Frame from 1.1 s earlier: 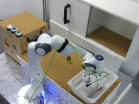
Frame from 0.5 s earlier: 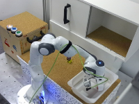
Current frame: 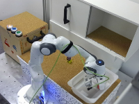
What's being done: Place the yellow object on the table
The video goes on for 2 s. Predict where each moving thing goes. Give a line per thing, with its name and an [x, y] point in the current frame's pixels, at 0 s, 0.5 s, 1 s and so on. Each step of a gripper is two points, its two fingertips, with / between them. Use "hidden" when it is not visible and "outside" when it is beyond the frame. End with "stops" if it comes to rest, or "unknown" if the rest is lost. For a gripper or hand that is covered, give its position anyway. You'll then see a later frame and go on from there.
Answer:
small red object: [99, 87] [97, 74] hidden hidden hidden
gripper: [101, 86]/[100, 83] [101, 78]/[100, 75] [89, 60]/[87, 58] [80, 60]/[78, 59] [79, 65]/[76, 63]

